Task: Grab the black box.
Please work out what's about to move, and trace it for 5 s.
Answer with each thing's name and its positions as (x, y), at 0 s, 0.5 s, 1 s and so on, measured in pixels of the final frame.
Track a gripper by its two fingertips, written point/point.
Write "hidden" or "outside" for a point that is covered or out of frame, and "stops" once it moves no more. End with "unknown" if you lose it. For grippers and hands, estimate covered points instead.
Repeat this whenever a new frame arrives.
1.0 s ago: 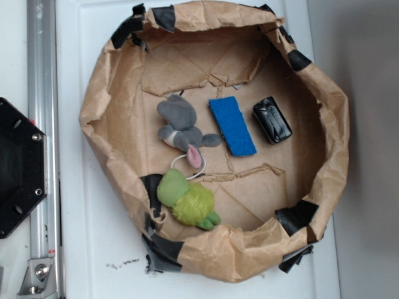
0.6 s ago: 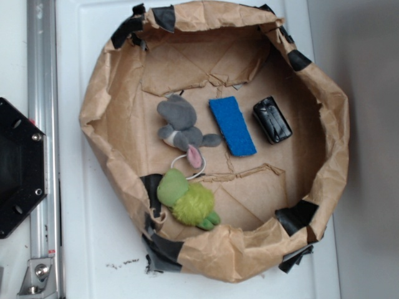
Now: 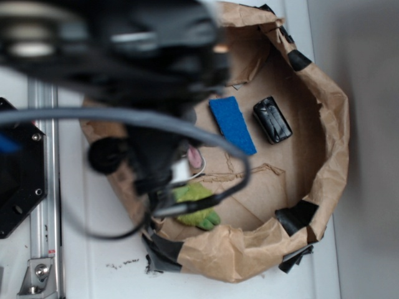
black robot gripper: (175, 161)/(184, 72) (222, 138)/(260, 69) (211, 132)/(269, 76) (193, 134)/(255, 85) (197, 138)/(258, 93) (214, 146)/(273, 109) (241, 140)/(295, 108) (252, 131)/(293, 109) (241, 133)/(268, 119) (212, 147)/(237, 130) (215, 153)/(240, 131)

